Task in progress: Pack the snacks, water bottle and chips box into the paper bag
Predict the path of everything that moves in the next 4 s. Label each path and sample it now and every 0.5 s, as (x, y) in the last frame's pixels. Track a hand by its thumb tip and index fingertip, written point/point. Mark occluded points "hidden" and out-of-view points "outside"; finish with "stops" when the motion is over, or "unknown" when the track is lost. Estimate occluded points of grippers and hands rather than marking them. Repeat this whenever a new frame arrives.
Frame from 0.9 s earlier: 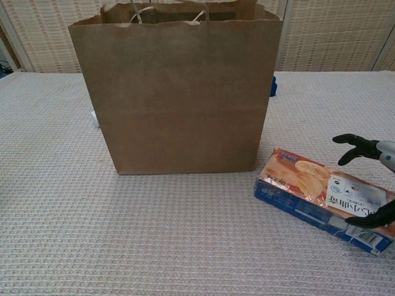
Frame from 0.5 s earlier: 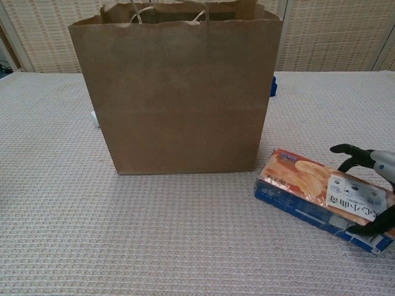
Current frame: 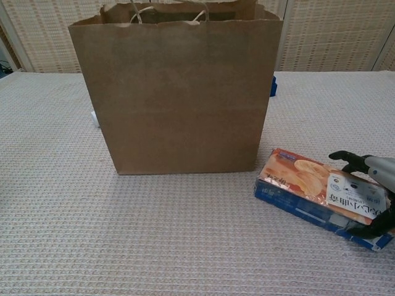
orange and blue cookie box: (328, 199) (333, 172) (361, 57) hidden hidden (227, 1) hidden hidden hidden
right robot hand: (347, 231)/(329, 156) (351, 197)/(338, 131) (391, 96)/(394, 28) outside outside outside (191, 14)/(202, 2) outside (370, 14)/(394, 0)

